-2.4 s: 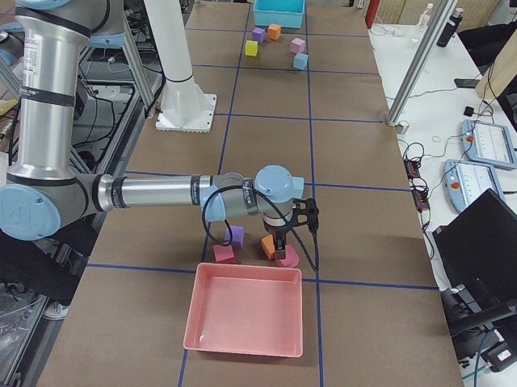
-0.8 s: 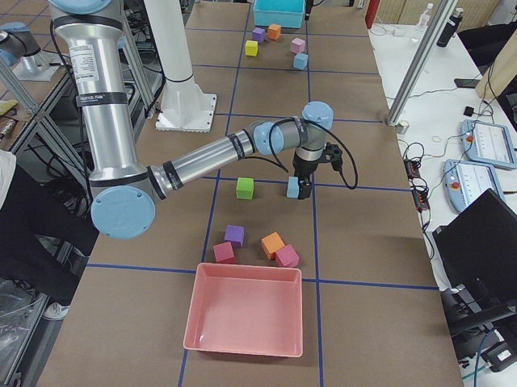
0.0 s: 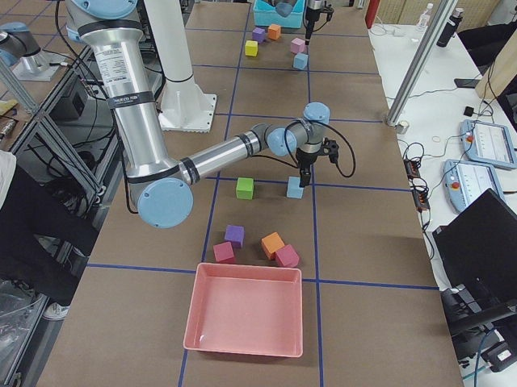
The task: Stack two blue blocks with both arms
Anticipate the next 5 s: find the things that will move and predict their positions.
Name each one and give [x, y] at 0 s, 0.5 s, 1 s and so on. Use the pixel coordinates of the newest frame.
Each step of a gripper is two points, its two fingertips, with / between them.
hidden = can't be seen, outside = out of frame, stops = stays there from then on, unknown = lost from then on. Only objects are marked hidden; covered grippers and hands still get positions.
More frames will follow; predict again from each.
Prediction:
light blue block: [295, 187] [295, 187] [295, 187] [295, 187] [295, 188] [295, 190] [296, 186] [295, 179] [293, 171] [290, 164] [290, 164]
robot's left gripper: [309, 36]/[306, 44] [309, 42]/[306, 51] [308, 48]/[305, 56] [307, 49]/[304, 57] [306, 50]/[303, 58] [304, 52]/[300, 60] [302, 54]/[298, 62] [301, 57]/[297, 64] [301, 58]/[298, 63] stops
robot's right gripper: [300, 168]/[302, 186] [303, 170]/[304, 188] [301, 171]/[302, 188] [297, 177]/[298, 194] [296, 184]/[297, 200] [295, 186]/[297, 201] [296, 179]/[298, 193] [303, 162]/[304, 175] [304, 133]/[305, 145] [302, 119]/[302, 131] [300, 126]/[302, 138]

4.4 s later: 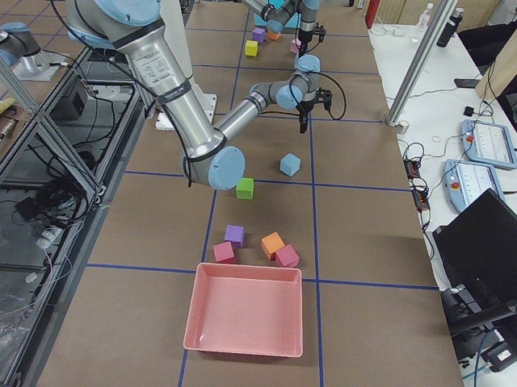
robot's right gripper: [302, 120]/[302, 132] [301, 124]/[302, 136] [298, 140]/[306, 153] [296, 146]/[305, 160] [289, 145]/[300, 158] [291, 147]/[303, 160] [291, 151]/[303, 163] [288, 154]/[300, 166] [285, 158]/[296, 169] [282, 161]/[292, 172] [284, 162]/[292, 170]

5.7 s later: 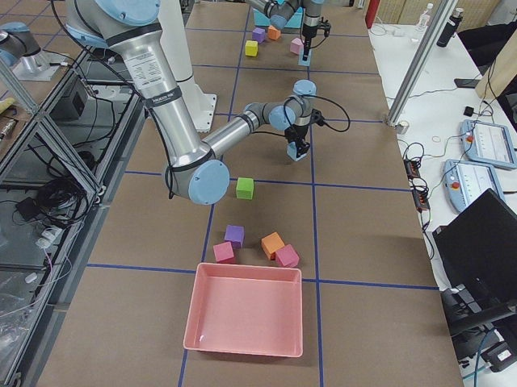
light blue block: [296, 151] [299, 126] [298, 111] [296, 104] [291, 107] [289, 109] stops
robot's left gripper: [305, 54]/[304, 59] [305, 53]/[305, 59] [305, 53]/[305, 59] [305, 53]/[305, 59] [305, 53]/[305, 59] [305, 53]/[305, 59] [305, 53]/[305, 59] [306, 53]/[305, 59] [310, 54]/[310, 60] [307, 71]/[308, 77] [304, 84]/[305, 91]
robot's right gripper: [291, 148]/[298, 156] [295, 121]/[299, 130] [293, 106]/[294, 114] [292, 101]/[292, 109] [287, 104]/[287, 111] [286, 105]/[286, 113] [286, 104]/[286, 115] [288, 100]/[288, 113] [302, 95]/[302, 110] [312, 106]/[314, 122] [315, 110]/[316, 126]

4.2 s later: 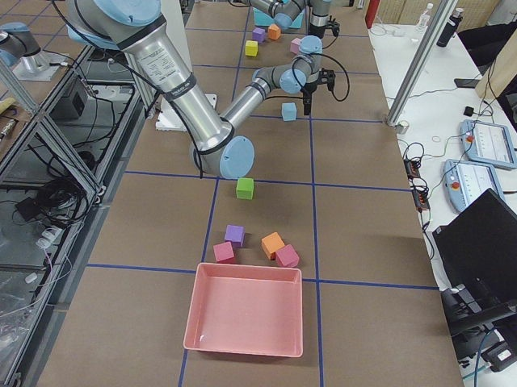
robot's left gripper: [310, 58]/[311, 64] [306, 77]/[307, 83] [303, 87]/[303, 94] [298, 92]/[298, 99] [295, 94]/[296, 100] [292, 95]/[293, 102] [292, 95]/[292, 102] [292, 91]/[292, 102] [300, 82]/[301, 92] [314, 54]/[313, 62] [323, 10]/[319, 19]
robot's right gripper: [306, 98]/[307, 114] [314, 108]/[315, 124] [315, 110]/[317, 126] [316, 113]/[317, 129] [316, 113]/[318, 129] [316, 115]/[318, 131] [316, 116]/[318, 132] [316, 117]/[318, 133] [318, 123]/[322, 139] [322, 136]/[325, 155] [310, 164]/[310, 186]

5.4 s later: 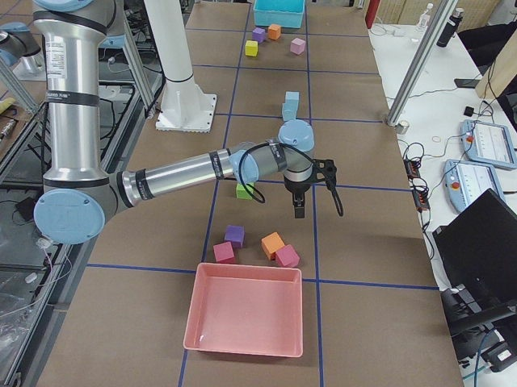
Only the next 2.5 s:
robot's left gripper: outside/[314, 1] outside outside outside outside/[286, 0] outside/[285, 1]
robot's right gripper: [298, 191]/[300, 215] [295, 210]/[294, 235] [291, 218]/[290, 244] stops

